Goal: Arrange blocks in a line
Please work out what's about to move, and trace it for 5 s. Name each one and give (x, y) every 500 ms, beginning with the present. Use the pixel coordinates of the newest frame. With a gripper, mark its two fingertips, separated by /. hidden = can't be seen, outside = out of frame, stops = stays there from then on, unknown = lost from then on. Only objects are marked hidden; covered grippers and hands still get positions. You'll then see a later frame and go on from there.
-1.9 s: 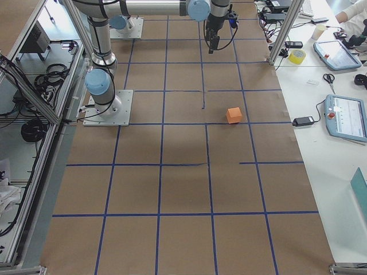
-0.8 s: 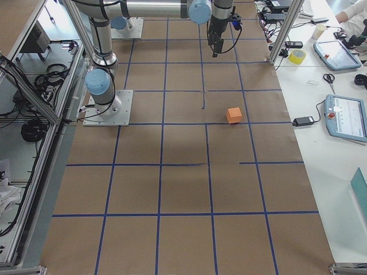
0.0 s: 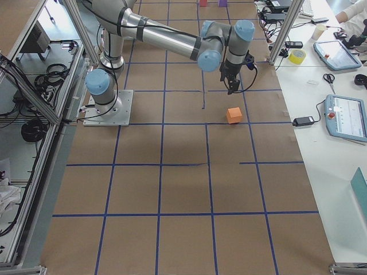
orange block: (234, 115) (234, 115) (234, 115) (234, 115) (234, 115) (233, 109) (230, 89) (228, 70) (224, 60) (221, 53) (221, 53)
robot's right gripper: (222, 81)/(230, 94) (231, 107)/(239, 120) (232, 110)/(240, 122) (232, 107)/(239, 119) (231, 106)/(238, 118) (231, 110)/(238, 120) (233, 105)/(237, 112) (230, 71)/(231, 77) (220, 47)/(220, 53) (219, 49)/(219, 55) (222, 51)/(222, 57)

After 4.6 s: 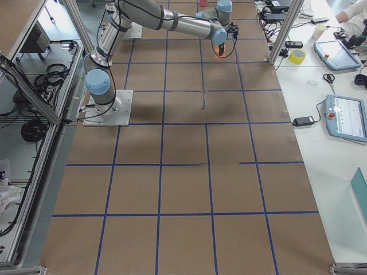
robot's left gripper: outside outside outside outside outside outside/(213, 2) (223, 16)/(223, 23) (225, 34)/(225, 43) (225, 43)/(226, 52) (223, 48)/(224, 56) (222, 49)/(223, 58)
robot's right gripper: (220, 49)/(220, 55) (222, 51)/(222, 57) (221, 52)/(221, 58) (220, 51)/(220, 60) (224, 42)/(224, 53) (223, 43)/(224, 53) (209, 34)/(211, 45) (197, 25)/(199, 36) (198, 28)/(200, 39) stops

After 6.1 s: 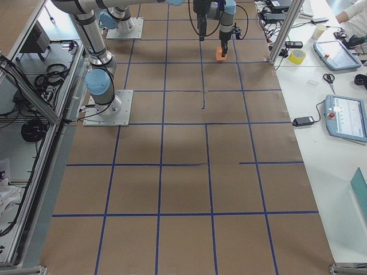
orange block: (221, 54) (220, 37) (219, 20) (218, 7) hidden hidden hidden hidden hidden hidden hidden
robot's left gripper: (222, 51)/(223, 55) (225, 37)/(227, 42) (223, 17)/(225, 21) (217, 3)/(219, 7) outside outside outside outside outside stops

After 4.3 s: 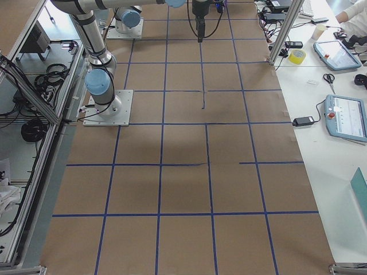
robot's left gripper: outside/(214, 0) outside/(214, 1) outside/(214, 1) outside/(214, 2) outside/(214, 3) outside/(214, 3) outside/(214, 3) outside outside outside outside

